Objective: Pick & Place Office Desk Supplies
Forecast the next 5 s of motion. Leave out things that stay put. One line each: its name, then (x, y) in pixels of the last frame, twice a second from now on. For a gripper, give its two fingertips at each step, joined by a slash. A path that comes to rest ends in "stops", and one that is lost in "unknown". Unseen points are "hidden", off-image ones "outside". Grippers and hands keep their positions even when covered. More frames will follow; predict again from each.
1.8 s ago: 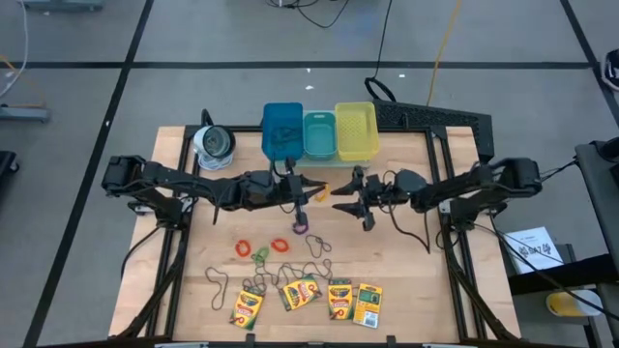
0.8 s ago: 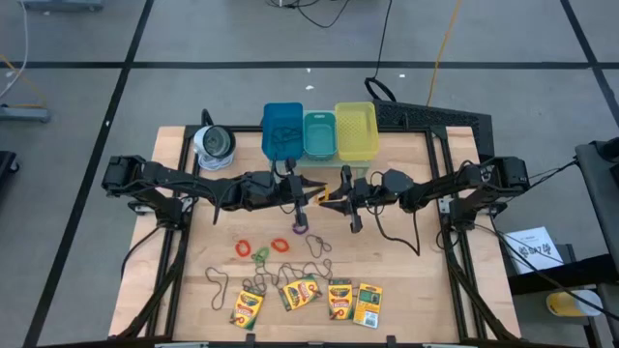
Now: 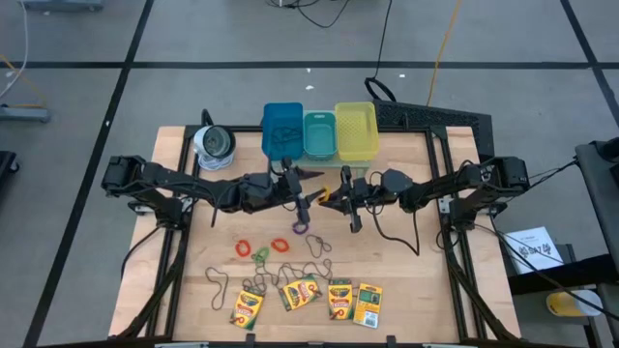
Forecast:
orange coil hair tie: (323, 194) (328, 192) (336, 175) (337, 152) (329, 132) (325, 131) (321, 138) (318, 142) stops
robot's left gripper: (323, 174)/(329, 189) (323, 173)/(329, 195) (315, 168)/(322, 187) (272, 161)/(281, 176) (271, 163)/(280, 174) (272, 163)/(280, 174) (272, 162)/(280, 174) (278, 173)/(284, 186) (274, 190)/(279, 202) (243, 229)/(252, 235) (213, 272)/(227, 273)
robot's right gripper: (319, 202)/(319, 201) (325, 198)/(325, 197) (336, 181)/(336, 179) (335, 158)/(336, 156) (323, 137)/(324, 135) (321, 140)/(325, 131) (319, 146)/(323, 135) (348, 165)/(349, 152) (358, 188)/(358, 175) stops

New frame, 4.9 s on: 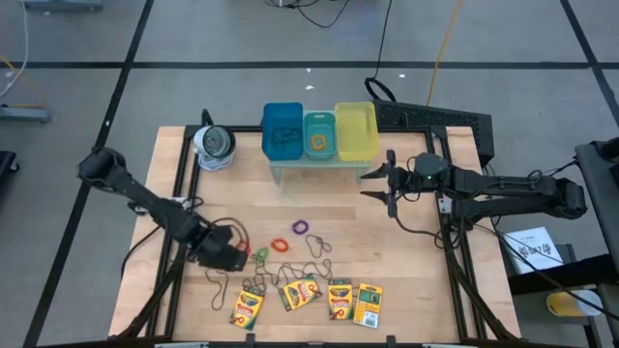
dark bead necklace: (217, 287) (217, 287) (217, 287) (220, 288) (231, 276) (255, 249) (285, 209) (295, 174) (289, 153) (283, 132) (284, 133)
robot's left gripper: (221, 269)/(234, 271) (201, 272)/(216, 273) (202, 269)/(214, 272) (217, 266)/(218, 266) (235, 255)/(236, 255) (260, 234)/(260, 234) (291, 201)/(291, 201) (299, 144)/(299, 145) (275, 95)/(275, 96) (265, 97)/(265, 97) (263, 97)/(264, 97)
robot's right gripper: (361, 191)/(361, 178) (360, 189)/(360, 176) (359, 188)/(360, 175) (359, 188)/(360, 175) (359, 188)/(360, 175) (360, 188)/(360, 175) (372, 187)/(372, 173) (376, 188)/(377, 174) stops

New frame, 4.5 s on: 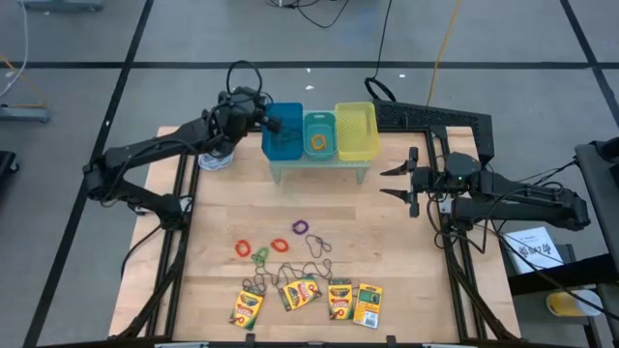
robot's left gripper: (265, 97)/(265, 97) (263, 97)/(264, 97) (261, 96)/(267, 98) (266, 100)/(277, 104) (268, 108)/(281, 113) (266, 120)/(279, 125) (268, 124)/(280, 129) (282, 130)/(291, 141) (289, 209)/(290, 224) (282, 257)/(282, 271) (254, 282)/(255, 296)

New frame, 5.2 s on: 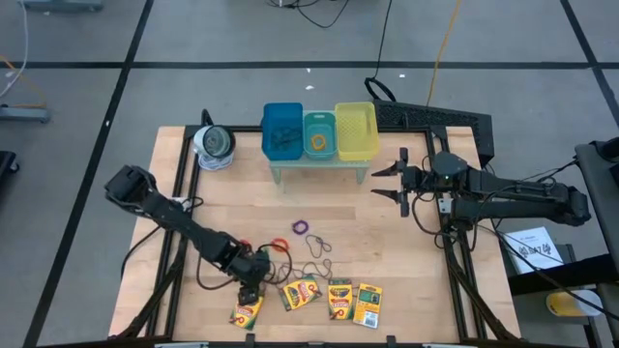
dark bead necklace: (259, 279) (259, 279) (259, 279) (263, 279) (266, 279) (265, 279) (264, 279) (265, 279) (267, 279) (273, 275) (278, 271)
robot's left gripper: (256, 278)/(258, 292) (258, 277)/(259, 290) (265, 288)/(265, 290) (266, 287)/(266, 289) (273, 273)/(273, 275) (270, 277)/(271, 281) (266, 278)/(267, 288) (267, 281)/(267, 282) (273, 280)/(273, 280) (282, 268)/(282, 268) (283, 264)/(283, 264)

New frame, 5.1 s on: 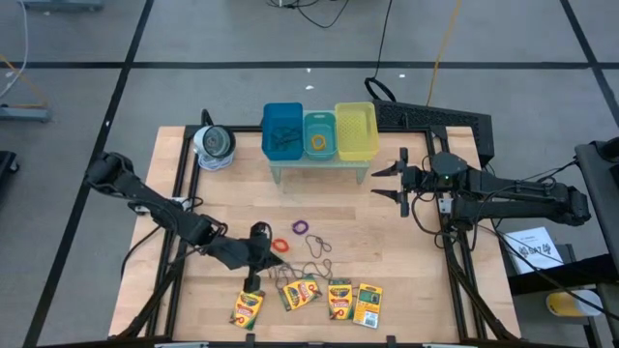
dark bead necklace: (277, 271) (275, 270) (275, 270) (284, 260) (293, 249) (300, 217) (305, 179) (295, 146) (287, 128) stops
robot's left gripper: (283, 263)/(283, 264) (278, 268)/(278, 270) (278, 270)/(279, 272) (290, 266)/(290, 266) (301, 241)/(301, 241) (308, 198)/(308, 199) (308, 165)/(308, 166) (299, 129)/(300, 130) (287, 110)/(288, 111) (284, 112)/(285, 113) (289, 121)/(289, 121)

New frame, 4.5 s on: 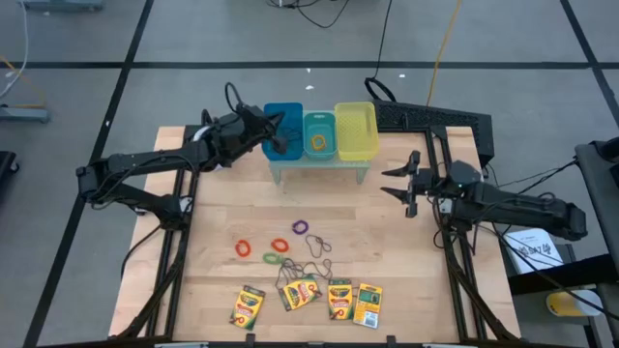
robot's left gripper: (284, 112)/(285, 113) (289, 121)/(289, 121) (285, 118)/(287, 119) (278, 119)/(287, 123) (280, 123)/(293, 127) (272, 111)/(285, 114) (282, 125)/(292, 131) (300, 171)/(304, 185) (316, 212)/(317, 229) (322, 232)/(321, 248) (319, 233)/(317, 248)

